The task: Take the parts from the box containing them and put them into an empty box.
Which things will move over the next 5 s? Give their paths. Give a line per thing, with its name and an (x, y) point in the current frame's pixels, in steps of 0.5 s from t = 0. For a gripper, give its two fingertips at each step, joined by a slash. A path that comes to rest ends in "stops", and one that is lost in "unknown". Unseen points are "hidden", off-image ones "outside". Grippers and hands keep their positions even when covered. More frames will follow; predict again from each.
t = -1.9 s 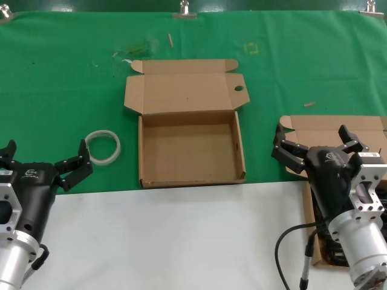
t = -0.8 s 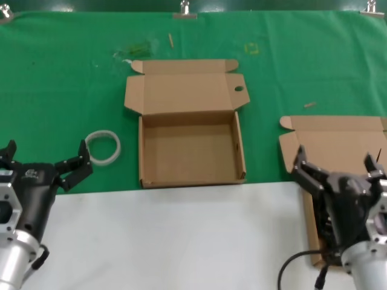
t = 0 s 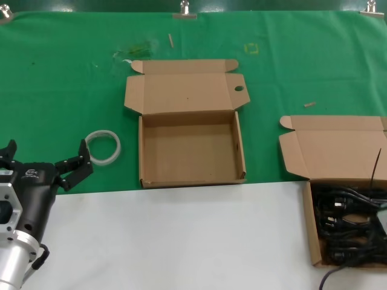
bundled black power cord: (369, 200) (369, 200) (369, 200) (369, 200) (369, 200) (369, 200) (369, 200) (369, 198) (347, 163) (237, 132) (192, 128)
robot's right gripper: (381, 217)/outside (350, 228)/outside (346, 221)/outside (363, 223)/outside (358, 212)/outside (355, 211)/outside (365, 212)/(384, 196) (371, 207)/(379, 201) (345, 167)/(351, 162) (228, 119)/(234, 114) (186, 138)/(191, 132)

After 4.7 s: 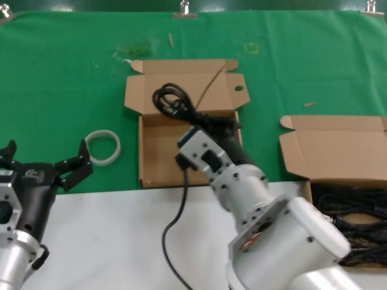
bundled black power cord: (193, 119) (192, 133) (190, 147) (189, 159) stops
robot's right gripper: (195, 123)/(200, 118) (189, 141)/(194, 136) (187, 141)/(193, 135) (184, 145)/(199, 130) (195, 133)/(228, 112) (212, 123)/(267, 103) (236, 115)/(298, 104) (261, 116)/(324, 112) (282, 125)/(343, 126) stops

